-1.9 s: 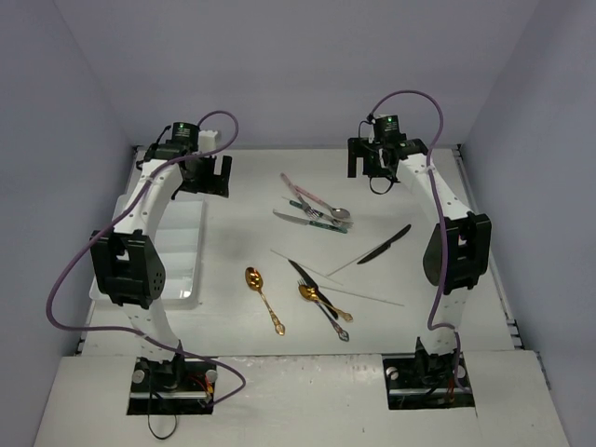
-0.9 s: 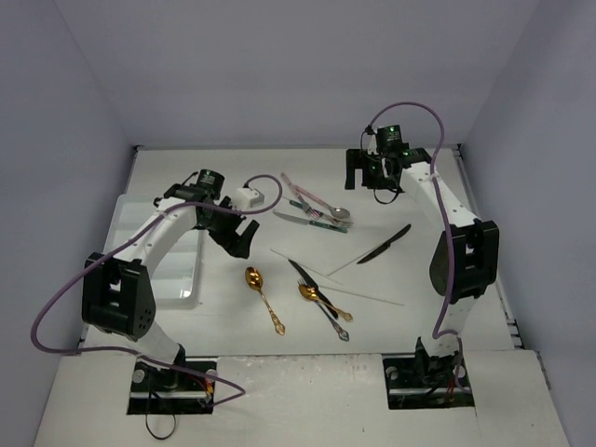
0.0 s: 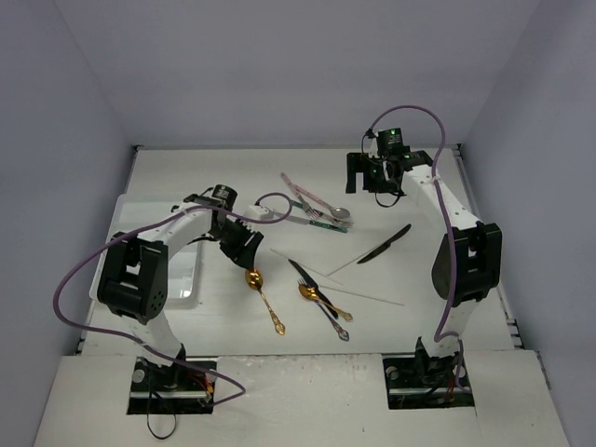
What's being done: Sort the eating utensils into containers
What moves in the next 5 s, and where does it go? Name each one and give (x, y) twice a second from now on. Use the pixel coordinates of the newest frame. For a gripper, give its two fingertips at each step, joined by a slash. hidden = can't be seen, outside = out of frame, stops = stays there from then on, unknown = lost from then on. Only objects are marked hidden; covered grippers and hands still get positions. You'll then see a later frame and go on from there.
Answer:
large gold spoon: (263, 297) (264, 300) (253, 263) (220, 219) (146, 187) (143, 200) (157, 207) (163, 215) stops
robot's left gripper: (244, 260)/(252, 268) (249, 273)/(251, 275) (248, 262)/(249, 263) (189, 206)/(191, 205) (106, 177)/(108, 176) (109, 190)/(111, 189) (130, 199)/(132, 198) (134, 201)/(149, 195) (247, 204)/(257, 210) (278, 260)/(284, 264) (296, 272)/(299, 274)
robot's right gripper: (347, 191)/(379, 191) (347, 192)/(379, 192) (347, 192)/(379, 192) (343, 195)/(373, 194) (338, 196)/(368, 195) (338, 196)/(368, 195) (338, 196)/(368, 195) (338, 197)/(369, 196) (350, 203)/(382, 205) (368, 202)/(400, 209) (369, 206)/(401, 213)

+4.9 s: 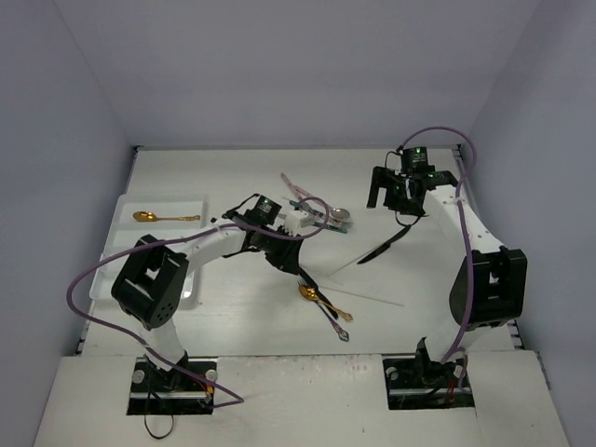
iridescent fork: (324, 310) (324, 310) (324, 310) (323, 314) (319, 302) (293, 258) (252, 237) (210, 215) (176, 225) (152, 232) (155, 239)
small gold spoon: (322, 302) (322, 302) (322, 302) (324, 302) (319, 290) (313, 261) (315, 251) (317, 240) stops
white chopstick: (306, 266) (306, 266) (306, 266) (306, 266) (306, 266) (306, 263) (305, 254) (304, 245) stops
white chopstick: (361, 295) (361, 295) (361, 295) (361, 295) (361, 295) (362, 293) (362, 287) (361, 282) stops
white chopstick: (359, 257) (359, 257) (359, 257) (359, 257) (359, 257) (359, 255) (359, 249) (359, 242) stops
robot's left gripper: (295, 269)/(299, 271) (302, 274)/(304, 277) (303, 277)/(305, 280) (303, 281)/(305, 283) (302, 276)/(303, 277) (274, 215)/(276, 217) (205, 195)/(207, 195) (178, 203)/(180, 203) (128, 211)/(129, 210) (119, 219)/(121, 219) (115, 221)/(125, 218)

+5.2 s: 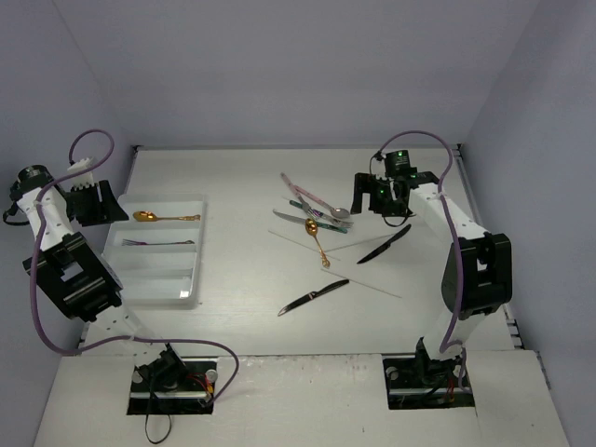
small gold spoon: (317, 240) (317, 240) (317, 240) (315, 240) (308, 240) (271, 235) (264, 240) (264, 239) (240, 227) (170, 200) (142, 200)
robot's left gripper: (114, 220)/(128, 217) (138, 208)/(154, 209) (140, 214)/(155, 214) (140, 215)/(156, 215) (150, 211)/(169, 210) (221, 218)/(235, 217) (238, 224)/(250, 222) (245, 223)/(248, 223) (234, 223)/(235, 223) (124, 181)/(126, 180) (118, 191)/(120, 190)
robot's right gripper: (351, 212)/(381, 215) (309, 231)/(322, 229) (308, 241)/(318, 239) (315, 245)/(321, 244) (307, 243)/(309, 243) (269, 239)/(270, 238) (265, 244)/(266, 242) (262, 243)/(264, 242) (255, 247)/(275, 225) (264, 236)/(289, 213) (278, 235)/(304, 216)

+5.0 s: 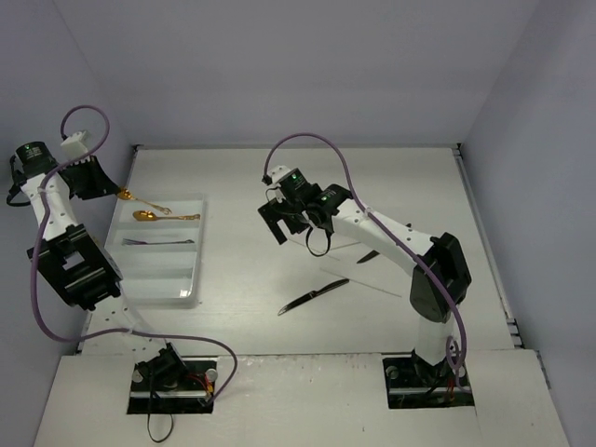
small gold spoon: (142, 200) hidden hidden (159, 217) stops
black knife: (313, 296) (313, 296) (313, 296) (313, 296) (313, 296) (313, 296) (315, 297) (314, 293) (301, 287) (288, 282) (265, 270)
robot's left gripper: (118, 191)/(120, 190) (135, 198)/(141, 197) (162, 198)/(176, 198) (275, 256)/(285, 271) (313, 271)/(320, 289) (320, 290)/(325, 308) (326, 287)/(330, 300) (319, 287)/(322, 295) (315, 290)/(316, 294) (296, 287)/(296, 291) (270, 268)/(270, 271)
robot's right gripper: (278, 235)/(304, 216) (289, 240)/(315, 223) (314, 229)/(344, 218) (356, 202)/(388, 208) (382, 203)/(413, 216) (386, 207)/(417, 220) (388, 207)/(419, 220) (390, 209)/(421, 221) (391, 209)/(423, 221) (388, 214)/(419, 225) (383, 212)/(414, 222)

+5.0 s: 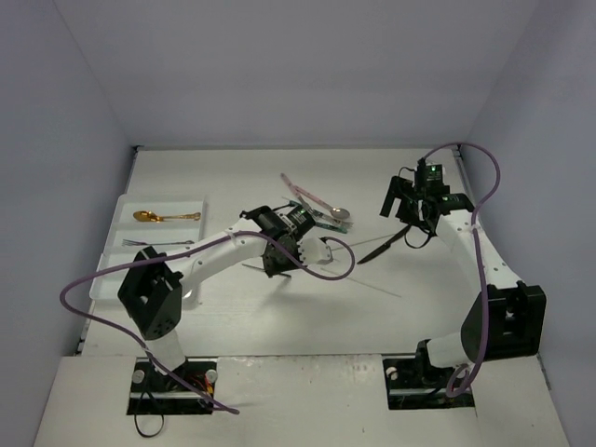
black knife: (266, 270) (252, 273) (238, 277) (236, 277) (254, 274) (272, 270) (260, 271) (206, 267) (173, 260) (155, 259) (157, 258)
robot's left gripper: (274, 270)/(275, 273) (262, 273)/(263, 280) (246, 261)/(250, 276) (240, 268)/(244, 281) (242, 274)/(244, 277) (277, 270)/(278, 274) (272, 267)/(273, 271) (218, 264)/(218, 268) (177, 256)/(176, 260) (164, 258)/(163, 261) (164, 234)/(163, 248)
robot's right gripper: (384, 212)/(415, 222) (380, 208)/(410, 218) (380, 208)/(409, 218) (379, 208)/(409, 218) (379, 208)/(409, 218) (379, 208)/(409, 218) (378, 208)/(407, 217) (374, 210)/(403, 220) stops

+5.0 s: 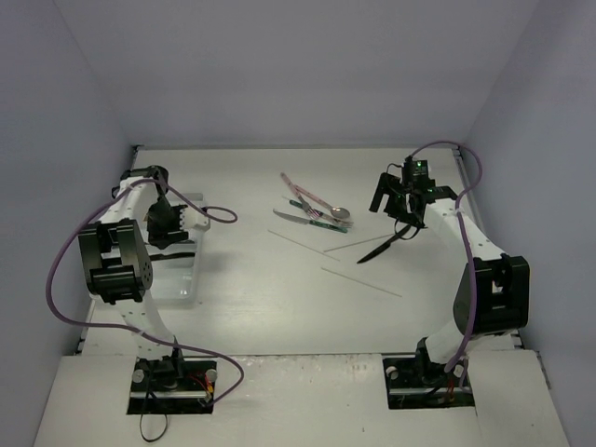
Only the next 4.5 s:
black knife: (385, 245) (385, 245) (385, 245) (385, 245) (385, 245) (386, 246) (390, 247) (390, 243) (372, 232) (344, 228)
robot's left gripper: (164, 234)/(163, 248) (183, 196)/(192, 212) (191, 197)/(209, 211) (191, 201)/(209, 215) (191, 201)/(209, 214) (193, 201)/(211, 215) (194, 201)/(212, 215) (205, 205)/(222, 218) (258, 219)/(273, 231) (289, 211)/(302, 210)
robot's right gripper: (372, 209)/(400, 219) (384, 220)/(407, 232) (384, 242)/(401, 252) (388, 241)/(404, 252) (392, 240)/(406, 250) (390, 238)/(403, 247) (398, 239)/(401, 242) (394, 237)/(397, 239) (380, 218)/(383, 221) (353, 211)/(357, 213)

